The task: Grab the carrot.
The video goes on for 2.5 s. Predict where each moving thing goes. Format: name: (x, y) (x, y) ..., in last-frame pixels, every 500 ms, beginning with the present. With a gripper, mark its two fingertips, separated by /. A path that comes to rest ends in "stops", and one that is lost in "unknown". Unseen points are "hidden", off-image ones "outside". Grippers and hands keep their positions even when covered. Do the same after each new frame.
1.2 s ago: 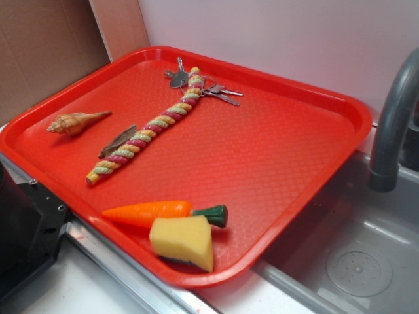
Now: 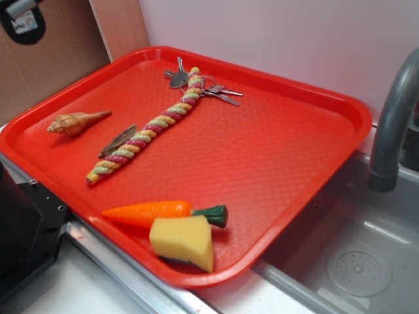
orange toy carrot: (168, 214) (168, 214) (168, 214) (168, 201) (169, 180) (170, 163)
yellow sponge: (183, 242) (183, 242) (183, 242) (186, 241) (189, 239) (192, 237)
robot's right gripper: (20, 18)/(39, 37) (104, 82)/(99, 120) (154, 144)/(118, 186) (187, 186)/(149, 224) (188, 179)/(170, 204) (154, 137)/(141, 161)

